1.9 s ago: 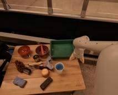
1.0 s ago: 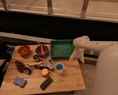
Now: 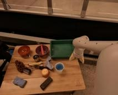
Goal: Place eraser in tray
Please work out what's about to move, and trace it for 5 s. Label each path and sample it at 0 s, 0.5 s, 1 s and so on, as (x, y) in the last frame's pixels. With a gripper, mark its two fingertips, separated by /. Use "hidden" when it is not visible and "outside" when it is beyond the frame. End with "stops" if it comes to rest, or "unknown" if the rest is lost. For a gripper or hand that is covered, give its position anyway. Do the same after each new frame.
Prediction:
robot's right gripper: (71, 60)/(83, 62) (66, 58)/(78, 60) (58, 60)/(71, 61) (53, 67)/(66, 66) (50, 73)/(63, 71) (50, 76)/(63, 74) (48, 76)/(61, 74) (46, 79)/(59, 77) (46, 81)/(59, 79) (44, 81)/(57, 79) (45, 82)/(55, 80)

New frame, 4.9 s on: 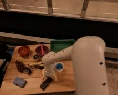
black rectangular eraser: (46, 83) (47, 84) (50, 83) (55, 76) (65, 67) (65, 60) (66, 53) (66, 50) (62, 46) (57, 42) (58, 45)
robot's right gripper: (44, 82)/(56, 80) (48, 81)/(52, 81) (53, 78)/(53, 78) (59, 71)/(60, 71) (69, 62)/(70, 62) (72, 50)/(73, 50) (69, 46)/(70, 46) (70, 45)/(71, 46) (64, 41)/(65, 41) (61, 39)/(62, 39) (61, 39)/(62, 39)

